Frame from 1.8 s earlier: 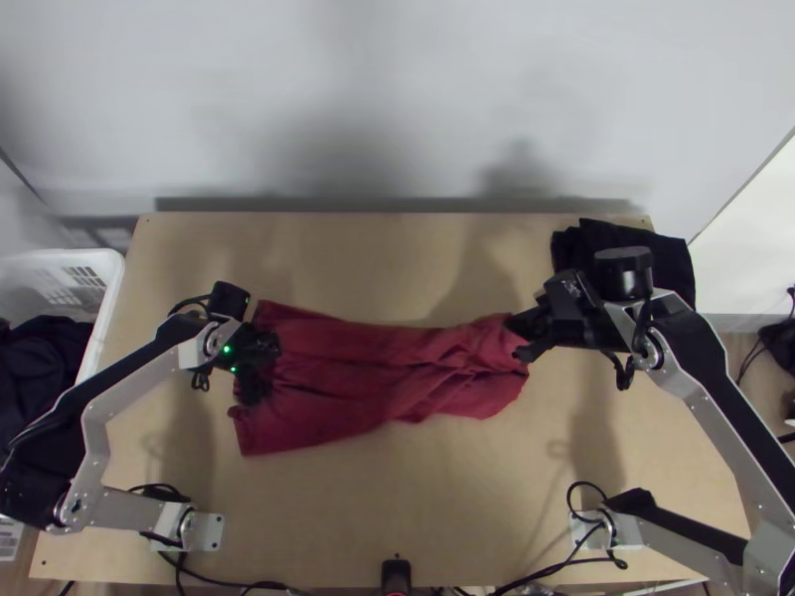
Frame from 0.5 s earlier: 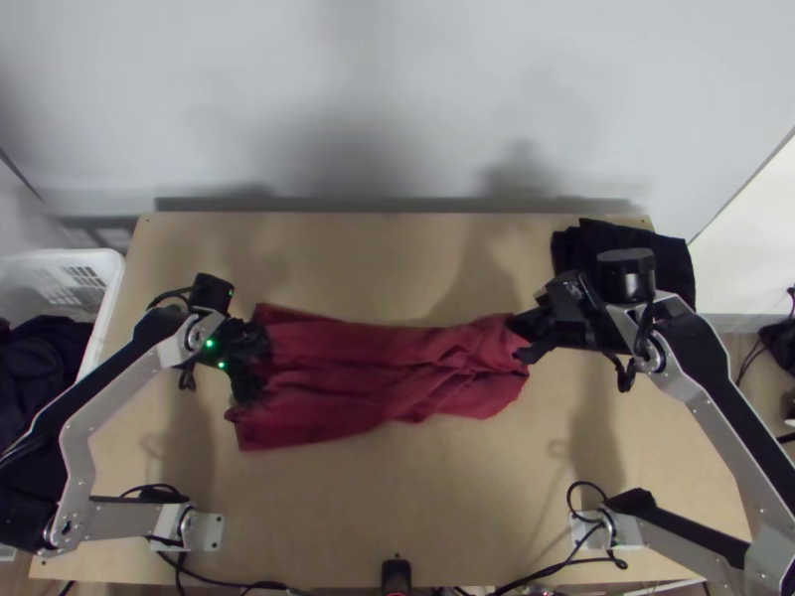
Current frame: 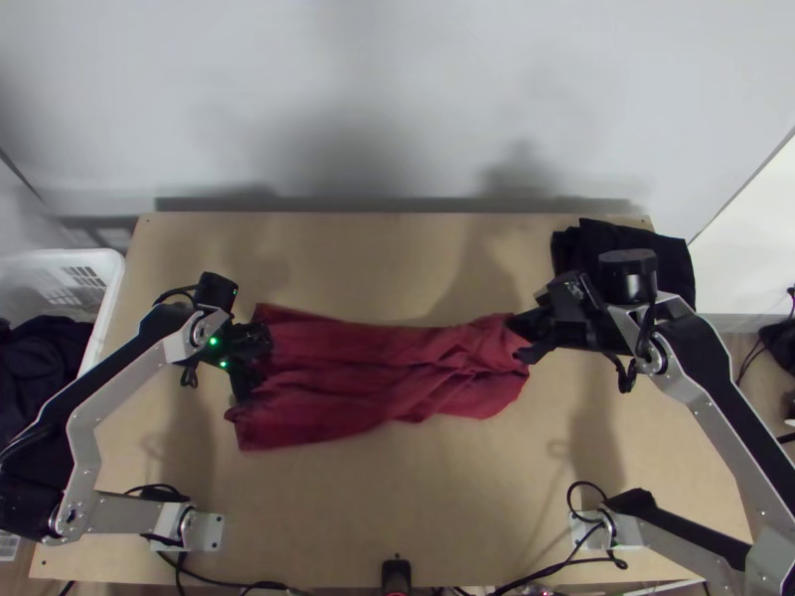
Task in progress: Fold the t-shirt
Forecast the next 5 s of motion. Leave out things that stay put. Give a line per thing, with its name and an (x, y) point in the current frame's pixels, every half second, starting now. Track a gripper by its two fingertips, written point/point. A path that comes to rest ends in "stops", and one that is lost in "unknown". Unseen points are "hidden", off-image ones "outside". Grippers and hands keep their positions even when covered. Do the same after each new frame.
red t-shirt: (370, 374) (370, 374) (372, 373) (378, 363) (399, 353) (437, 356) (427, 352) (406, 346) (393, 342) (395, 341) (396, 349)
robot's left gripper: (258, 360)/(264, 385) (260, 376)/(263, 390) (258, 373)/(258, 373) (212, 328)/(212, 328) (132, 287)/(132, 287) (58, 282)/(58, 282) (60, 390)/(60, 390) (163, 287)/(163, 287) (253, 244)/(253, 244) (261, 247)/(261, 247) (253, 287)/(253, 287)
robot's right gripper: (503, 323)/(503, 323) (503, 322)/(503, 322) (503, 322)/(503, 322) (509, 311)/(509, 311) (566, 272)/(566, 272) (695, 256)/(696, 256) (710, 347)/(710, 347) (584, 252)/(584, 252) (536, 212)/(536, 212) (522, 219)/(522, 219) (533, 254)/(533, 254)

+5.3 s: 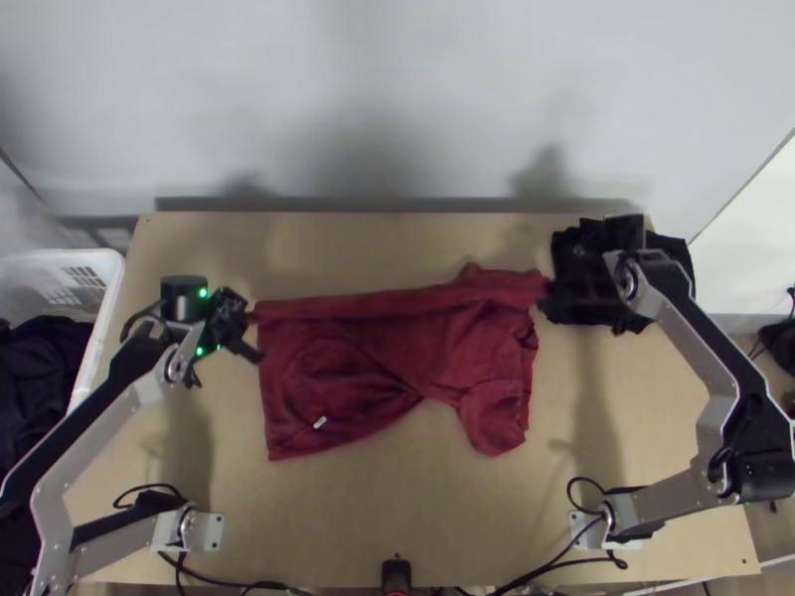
robot's left gripper: (246, 317)/(246, 317) (248, 354)/(248, 354) (243, 338)/(272, 366) (244, 346)/(272, 380) (276, 406)/(285, 451) (288, 425)/(289, 468) (286, 430)/(287, 464) (284, 427)/(286, 454) (279, 425)/(281, 458) (280, 432)/(281, 450) (280, 443)/(280, 443)
robot's right gripper: (544, 287)/(544, 287) (545, 317)/(545, 317) (517, 333)/(545, 316) (519, 344)/(553, 320) (501, 406)/(528, 376) (497, 420)/(521, 390) (496, 422)/(512, 402) (493, 417)/(505, 402) (489, 414)/(501, 399) (486, 412)/(497, 397) (491, 411)/(494, 407)

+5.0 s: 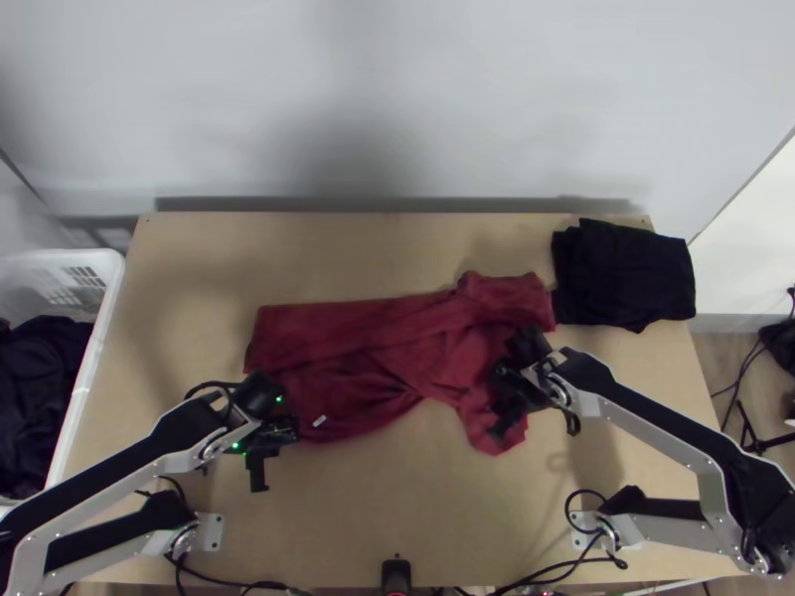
red t-shirt: (396, 358) (396, 356) (397, 363) (396, 376) (396, 375) (396, 364) stops
robot's left gripper: (280, 443)/(280, 443) (270, 442)/(270, 442) (247, 447)/(247, 447) (236, 452)/(236, 452) (250, 411)/(250, 411) (245, 378)/(245, 378) (250, 373)/(250, 373) (257, 363)/(257, 363) (253, 354)/(263, 372) (232, 327)/(258, 359) (259, 350)/(274, 377)
robot's right gripper: (491, 411)/(494, 407) (498, 405)/(498, 405) (514, 424)/(514, 424) (519, 445)/(519, 445) (517, 410)/(517, 409) (526, 364)/(526, 364) (523, 350)/(523, 350) (523, 340)/(523, 339) (518, 339)/(531, 332) (521, 318)/(548, 304) (522, 344)/(533, 336)

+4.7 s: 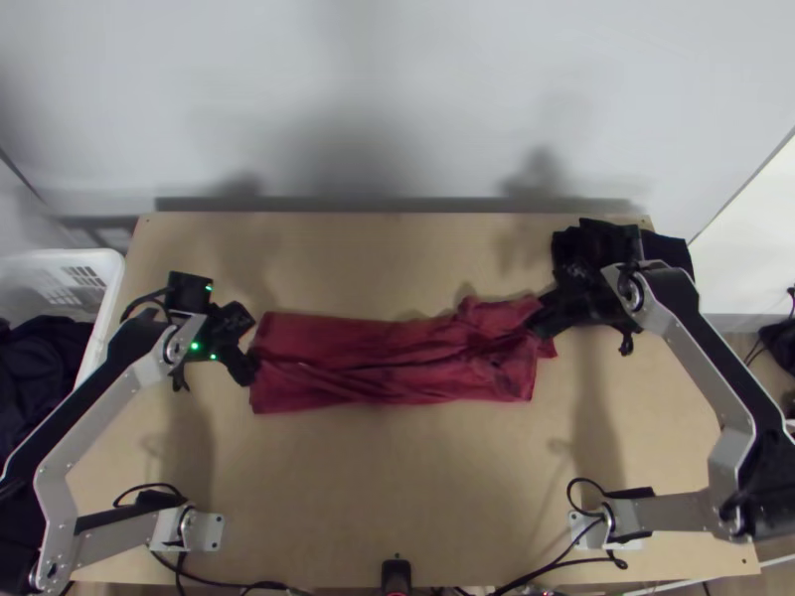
robot's left gripper: (237, 330)/(261, 362) (267, 363)/(280, 386) (274, 373)/(287, 395) (272, 375)/(285, 396) (269, 374)/(284, 398) (255, 355)/(273, 392) (263, 371)/(272, 414) (273, 386)/(276, 428) (277, 381)/(279, 422) (277, 369)/(281, 409) (278, 359)/(282, 390)
robot's right gripper: (521, 324)/(547, 309) (513, 367)/(518, 362) (490, 406)/(490, 406) (490, 356)/(490, 356) (494, 324)/(494, 324) (477, 347)/(477, 347) (468, 352)/(468, 352) (464, 352)/(464, 352) stops

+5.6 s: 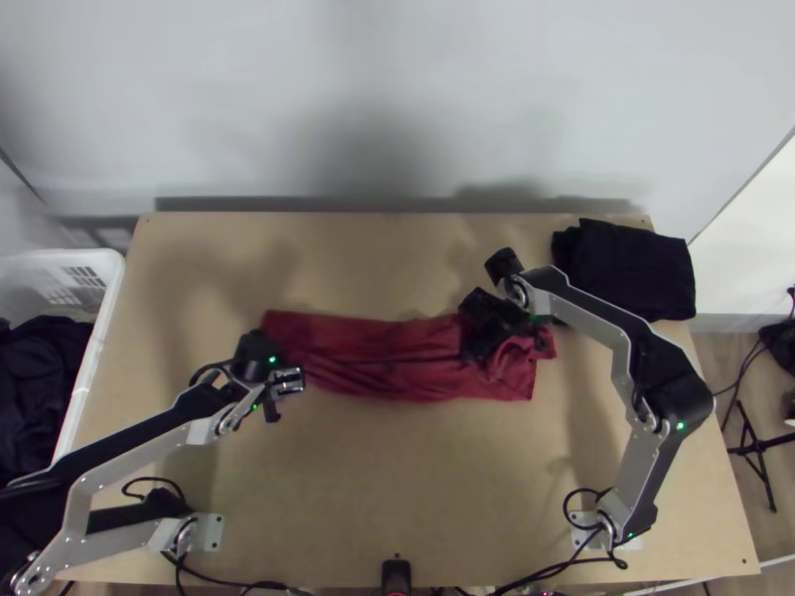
red t-shirt: (404, 354) (422, 353) (440, 353) (455, 352) (470, 352) (484, 351) (475, 349) (462, 351) (455, 351) stops
robot's left gripper: (284, 362)/(284, 363) (313, 339)/(314, 340) (359, 326)/(359, 327) (437, 323)/(437, 324) (508, 330)/(507, 331) (535, 356)/(534, 357) (531, 337)/(507, 360) (513, 339)/(483, 369) (477, 321)/(453, 359) (427, 334)/(427, 335) (426, 358)/(426, 358)
robot's right gripper: (460, 356)/(460, 356) (458, 353)/(458, 353) (466, 325)/(466, 325) (526, 311)/(526, 311) (560, 324)/(560, 324) (582, 333)/(582, 333) (585, 335)/(585, 335) (583, 335)/(583, 335) (577, 338)/(577, 338) (526, 343)/(526, 343) (472, 341)/(472, 341)

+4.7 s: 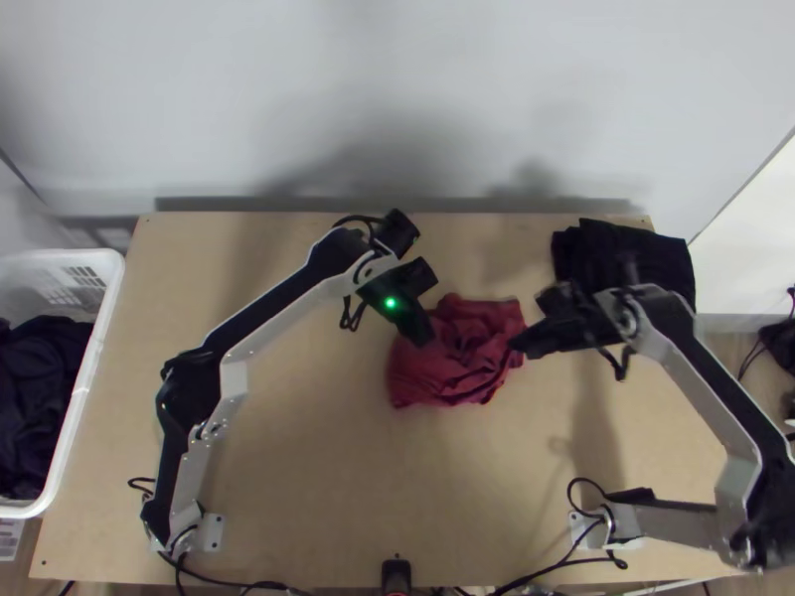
robot's left gripper: (433, 341)/(433, 341) (411, 364)/(411, 364) (396, 369)/(396, 369) (392, 370)/(392, 370) (394, 368)/(394, 368) (392, 356)/(392, 356) (377, 352)/(377, 352) (355, 341)/(360, 345) (288, 297)/(320, 318) (227, 290)/(266, 308) (215, 297)/(256, 315)
robot's right gripper: (503, 344)/(503, 344) (456, 347)/(456, 347) (438, 359)/(438, 359) (499, 341)/(499, 341) (541, 340)/(541, 340) (471, 351)/(471, 351) (447, 380)/(447, 380) (440, 386)/(451, 376) (435, 424)/(451, 383) (433, 430)/(438, 386) (417, 418)/(420, 376)

